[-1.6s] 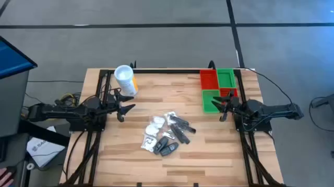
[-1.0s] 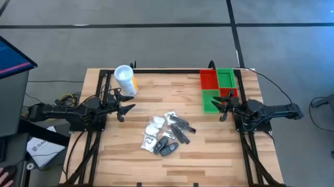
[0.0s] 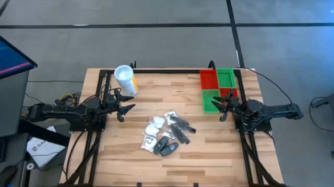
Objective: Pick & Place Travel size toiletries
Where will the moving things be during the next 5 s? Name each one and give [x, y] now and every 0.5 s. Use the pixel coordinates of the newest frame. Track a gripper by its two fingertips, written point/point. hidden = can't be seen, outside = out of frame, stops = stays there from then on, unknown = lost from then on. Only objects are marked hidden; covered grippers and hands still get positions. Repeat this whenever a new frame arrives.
robot's right gripper: [211, 101]/[213, 98] [213, 98]/[214, 96] [208, 103]/[209, 99] [201, 121]/[201, 117] [196, 130]/[197, 124] [192, 134]/[193, 128] [189, 136]/[191, 128] [190, 133]/[191, 128] stops

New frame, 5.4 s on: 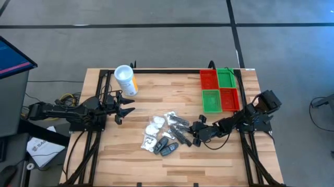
dark wrapped folding comb: [185, 128] [186, 128] [188, 126] [190, 121] [195, 108] [203, 92] [213, 81] [222, 76] [227, 75] [225, 77] [223, 80]
robot's right gripper: [190, 132]/[190, 129] [190, 132]/[191, 129] [190, 129]/[191, 126] [192, 123]/[193, 120] [196, 110]/[198, 107] [205, 96]/[207, 94] [214, 86]/[217, 85] [222, 81]/[225, 81] [227, 80]/[230, 80] [225, 78]/[232, 77] [215, 81]/[221, 79]

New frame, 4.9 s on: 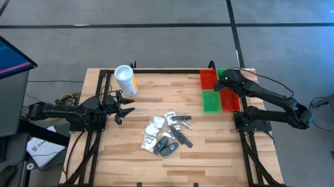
robot's right gripper: [219, 80]/[225, 79] [202, 91]/[206, 87] [197, 106]/[199, 101] [192, 115]/[194, 109] [189, 121]/[191, 114] [188, 123]/[189, 115] [187, 121]/[187, 114] [186, 122]/[186, 114] [186, 122]/[186, 115] [186, 123]/[186, 116] [181, 122]/[181, 115]

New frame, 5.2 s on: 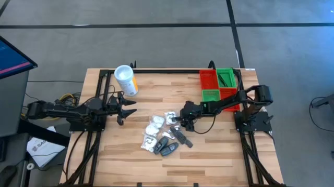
dark wrapped folding comb: [181, 119] [181, 118] [181, 118] [181, 117] [181, 116] [183, 107] [191, 93] [206, 82] [217, 78] [223, 79] [223, 80]
robot's right gripper: [181, 122]/[182, 115] [181, 121]/[182, 117] [182, 121]/[182, 117] [181, 121]/[181, 118] [181, 119]/[181, 115] [182, 110]/[182, 107] [191, 96]/[192, 93] [205, 85]/[208, 83] [215, 80]/[219, 78] [218, 77]/[223, 75] [220, 75]/[222, 74]

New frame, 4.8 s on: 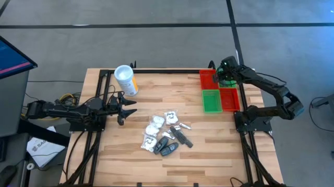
robot's right gripper: [219, 75]/[223, 74] [214, 78]/[216, 77] [198, 94]/[199, 92] [193, 116]/[193, 114] [190, 138]/[190, 136] [188, 142]/[188, 140] [186, 142]/[186, 138] stops

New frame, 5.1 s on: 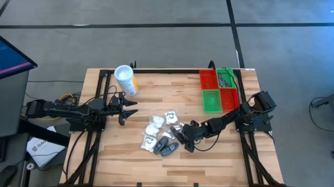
dark wrapped folding comb: [185, 139] [184, 137] [186, 134] [189, 130] [196, 115] [206, 101] [216, 89] [223, 80] [225, 77] hidden hidden
robot's right gripper: [184, 142]/[186, 136] [185, 140]/[186, 137] [186, 139]/[187, 139] [188, 133]/[188, 132] [195, 118]/[195, 118] [206, 103]/[207, 103] [216, 91]/[217, 91] [223, 81]/[223, 81] [225, 78]/[225, 78] stops

